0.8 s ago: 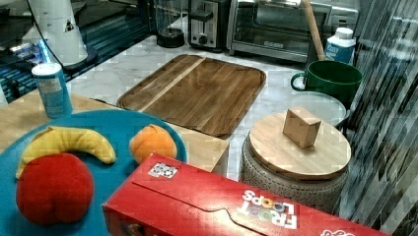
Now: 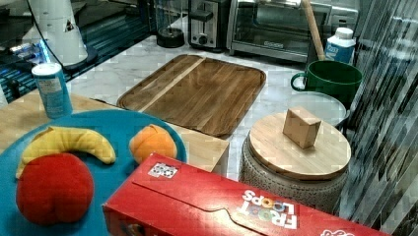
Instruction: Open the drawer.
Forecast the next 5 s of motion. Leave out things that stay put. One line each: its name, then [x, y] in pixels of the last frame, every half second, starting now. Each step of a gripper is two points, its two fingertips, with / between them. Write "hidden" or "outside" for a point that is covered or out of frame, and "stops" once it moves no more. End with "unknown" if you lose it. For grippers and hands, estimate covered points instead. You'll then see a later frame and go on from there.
wooden drawer with black handle: [120, 150] [120, 150] [120, 150] [120, 150] [120, 150] [120, 150] [120, 150] [120, 150] [120, 150] [125, 145] [134, 135]
black robot gripper: outside outside outside [172, 78]/[200, 67] [157, 101]/[185, 89] [143, 115]/[173, 103] [145, 119]/[176, 110] [142, 123]/[175, 115] [136, 128]/[170, 121] [143, 123]/[178, 117] [155, 114]/[188, 109]

